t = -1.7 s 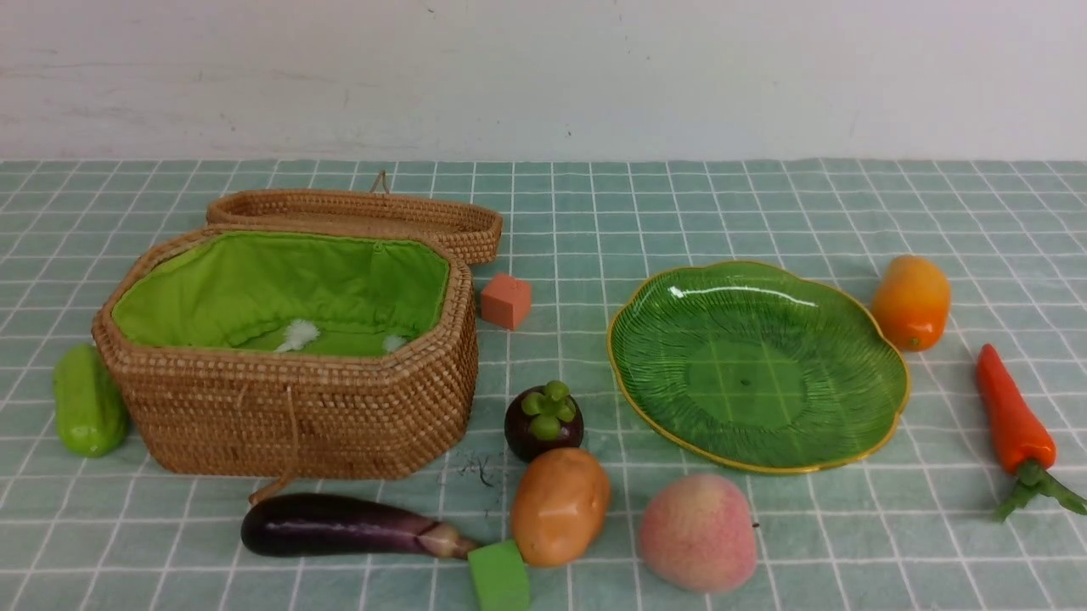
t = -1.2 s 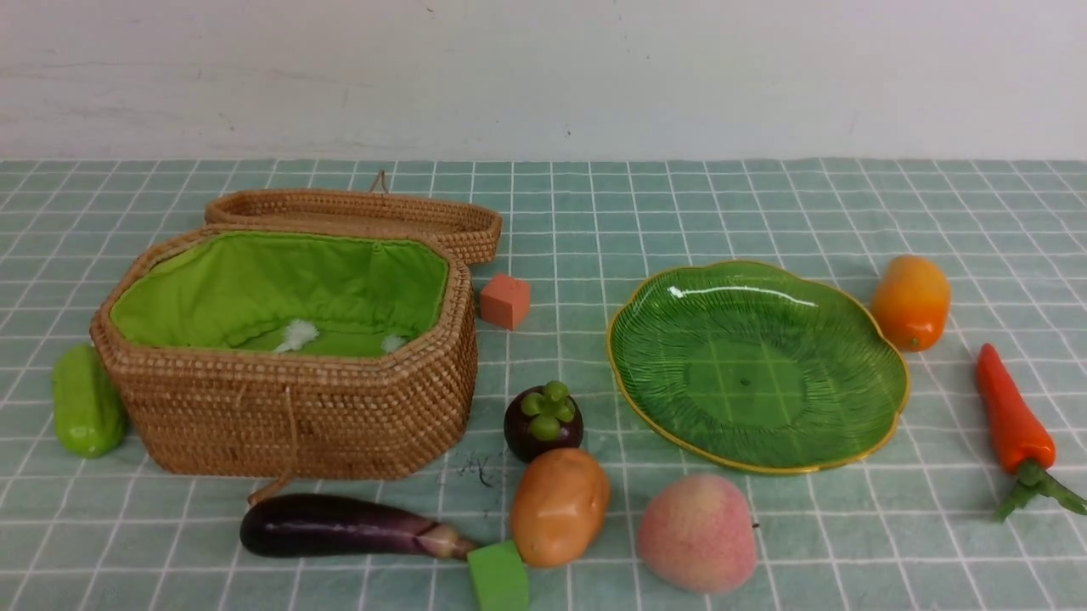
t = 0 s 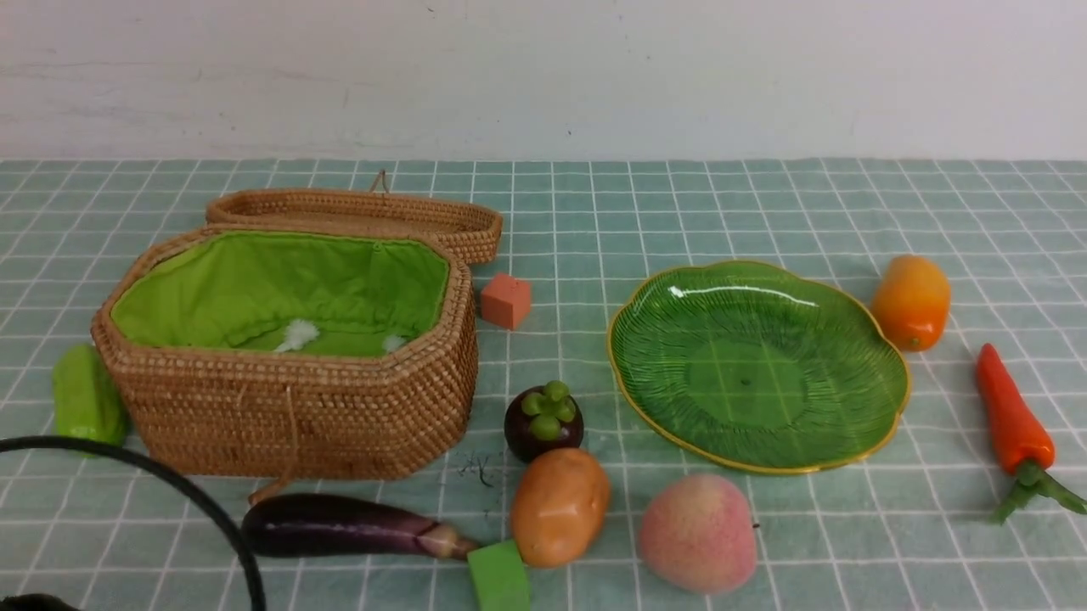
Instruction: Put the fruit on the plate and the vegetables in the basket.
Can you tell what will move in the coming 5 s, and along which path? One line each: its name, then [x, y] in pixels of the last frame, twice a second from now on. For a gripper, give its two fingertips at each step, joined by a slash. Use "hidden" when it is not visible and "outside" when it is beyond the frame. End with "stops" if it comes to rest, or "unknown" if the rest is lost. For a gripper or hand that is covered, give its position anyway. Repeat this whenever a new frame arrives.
green cucumber: [88, 401] [88, 401] [88, 401] [88, 401] [88, 401] [88, 401] [88, 401] [88, 401] [59, 399] [46, 414] [153, 351]
robot's left gripper: outside [34, 466]/[34, 466] outside [31, 419]/[96, 383] [42, 406]/[107, 369] [38, 393]/[105, 360] [48, 386]/[87, 364] [46, 401]/[102, 370] [39, 409]/[99, 380] [43, 421]/[95, 398] [148, 212]/[200, 236]

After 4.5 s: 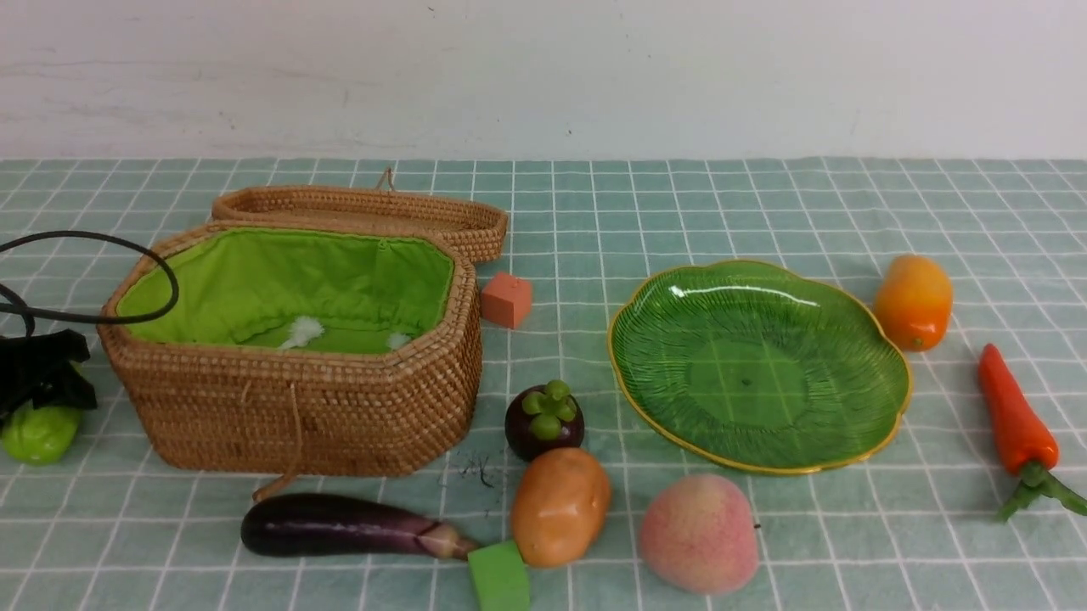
green cucumber: [46, 414] [153, 351] [260, 288] hidden hidden hidden hidden hidden hidden hidden hidden
purple eggplant: [352, 526] [352, 526] [352, 526] [352, 526] [352, 526] [352, 526] [347, 534] [317, 396] [272, 292] [294, 314] hidden
robot's left gripper: [43, 421]/[95, 398] [148, 212]/[200, 236] [276, 252]/[301, 301] [290, 245]/[320, 273] [391, 553]/[392, 570] [430, 482]/[433, 549] [424, 517]/[422, 554] [416, 435]/[421, 477] [342, 220]/[354, 257] [341, 241]/[386, 312] [566, 477]/[583, 493]

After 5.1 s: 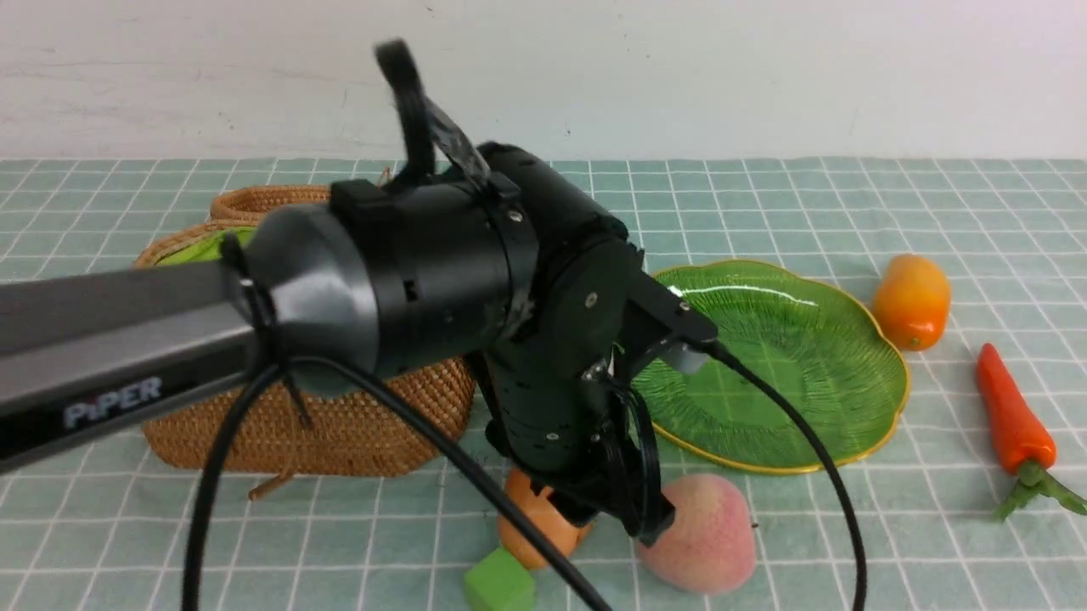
purple eggplant: hidden [306, 302] [306, 302] [306, 302] [306, 302] [315, 303] [325, 309] [334, 337] stops
brown potato: [550, 506] [550, 506] [550, 507] [537, 496] [394, 270] [320, 302] [263, 329] [270, 336] [272, 338] hidden hidden
dark purple mangosteen: hidden hidden hidden hidden [543, 423] [543, 423] [543, 423] [543, 423] [543, 423] [596, 374] [648, 325]
robot's left gripper: [552, 474]/[587, 507] [519, 447]/[595, 507] [518, 472]/[586, 522] [506, 453]/[581, 501] [394, 199]/[458, 279] [270, 222]/[306, 296] [224, 223]/[285, 295] [513, 377]/[524, 384] [554, 362]/[596, 429] [532, 386]/[564, 450] [577, 321]/[620, 377]

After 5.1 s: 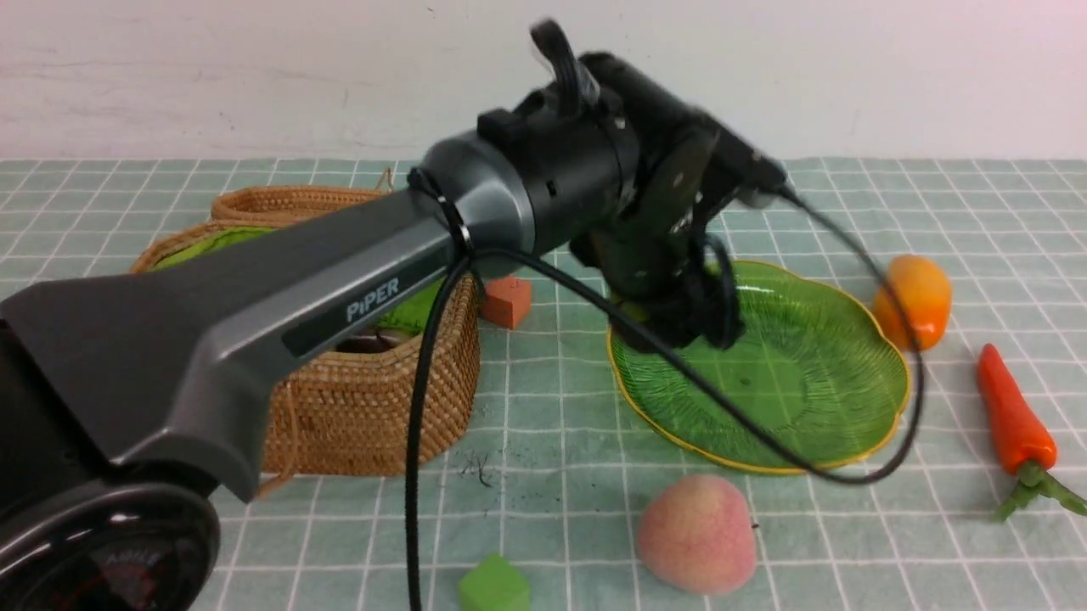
dark purple mangosteen: [659, 316] [737, 349] [696, 367] stops
pink peach: [698, 533] [698, 533] [698, 533] [698, 533] [698, 533] [698, 533] [692, 533] [692, 518] [696, 497] [727, 555] [754, 609]
robot's left gripper: [638, 276]/[692, 325] [729, 319]/[792, 359] [709, 242]/[763, 270] [462, 140]/[462, 140] [172, 509]/[173, 509] [161, 560]/[161, 560] [153, 607]/[154, 607] outside outside [187, 520]/[187, 520] [187, 516]/[187, 516]
robot's right gripper: outside outside outside [1049, 538]/[1077, 529] [767, 557]/[797, 549] [667, 530]/[769, 520] [644, 529]/[740, 519] [645, 526]/[728, 520] [662, 506]/[732, 494] [841, 381]/[848, 381] [805, 553]/[868, 554]

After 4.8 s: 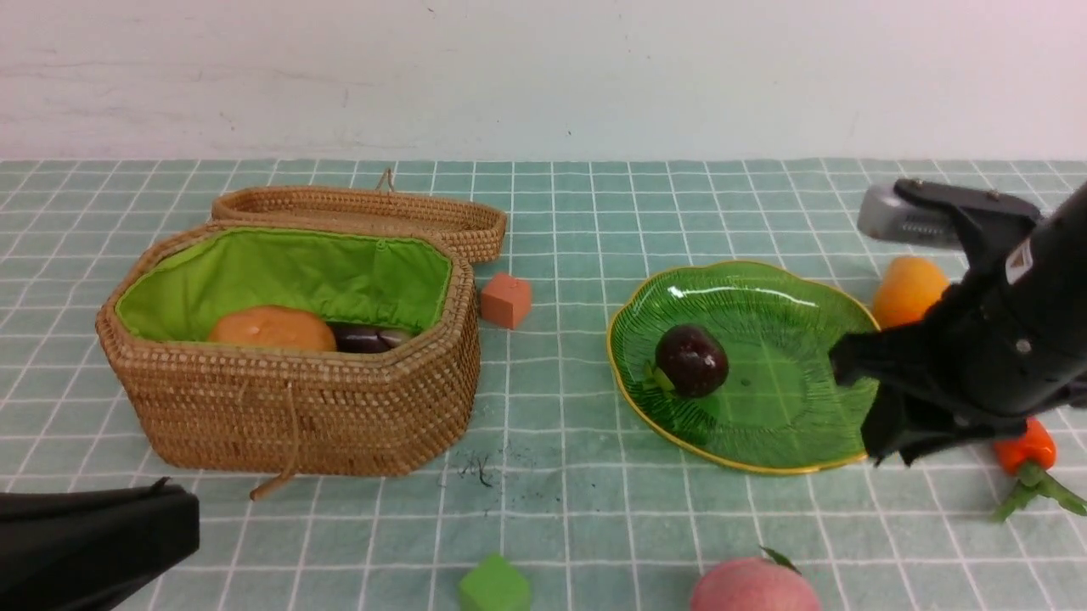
pink peach: [754, 609] hidden hidden hidden hidden hidden hidden [815, 336] [831, 384] [836, 392] [836, 392]
orange carrot with green leaves: [1021, 428] hidden [1021, 428] hidden hidden [1021, 428] [1021, 428] [1021, 428] [1021, 428] [1021, 428] [1043, 383]
robot's left gripper: [188, 517]/[188, 517] [186, 514]/[186, 514] [186, 514]/[186, 514] [188, 504]/[188, 504] [189, 489]/[189, 489] [189, 486]/[189, 486] [195, 475]/[195, 476] [210, 482]/[210, 482] [214, 487]/[214, 487] [214, 491]/[215, 492] [215, 505]/[215, 506]
robot's right gripper: [862, 439]/[892, 441] outside outside outside outside outside outside/[795, 588] [774, 324]/[852, 312] [834, 305]/[925, 296] [988, 412]/[1062, 424] [985, 453]/[1036, 460]

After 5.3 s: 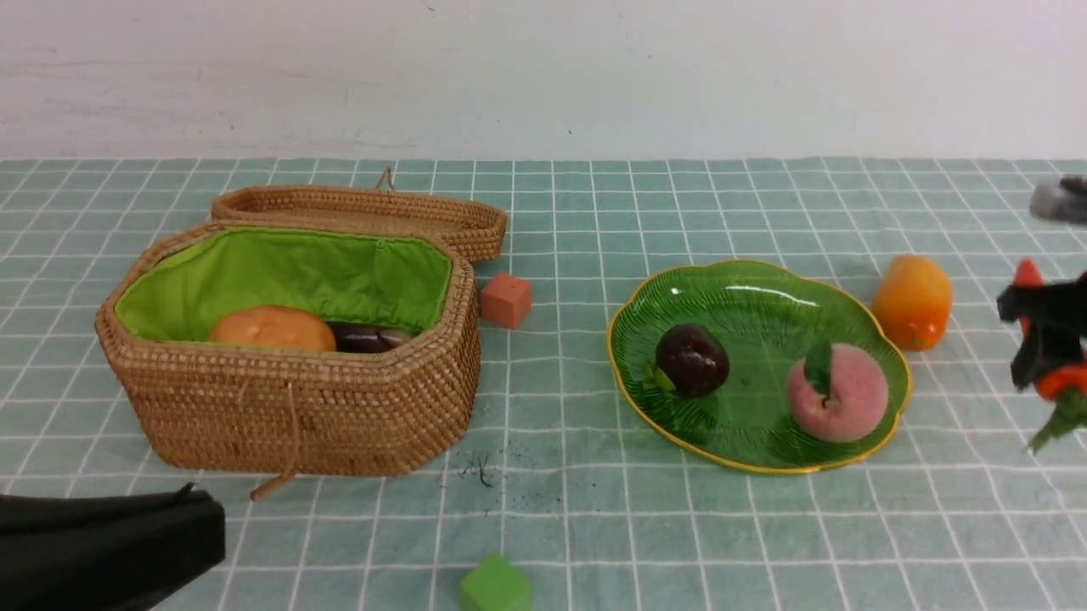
orange carrot with green leaves: [1056, 356] [477, 122] [309, 272] [327, 279] [346, 286] [357, 290] stops
orange mango: [912, 304] [912, 304] hidden hidden hidden [929, 284] [905, 247] [799, 296] [769, 322] [760, 322] [756, 321]
robot's left gripper: [214, 524]/[215, 525] [125, 426]/[126, 426] [10, 339]/[11, 339] [115, 411]/[117, 411] [192, 496]/[193, 497] [202, 508]/[202, 508] [202, 503]/[202, 504] [202, 500]/[202, 500] [198, 483]/[199, 484] [198, 582]/[198, 582] outside
robot's right gripper: [1013, 379]/[1069, 387] [446, 151]/[483, 125] [294, 261]/[342, 211] [770, 61]/[817, 30] [925, 272]/[998, 296] [880, 298]/[940, 323] [875, 245]/[942, 258] [744, 314]/[812, 311] [829, 214]/[884, 212] outside outside

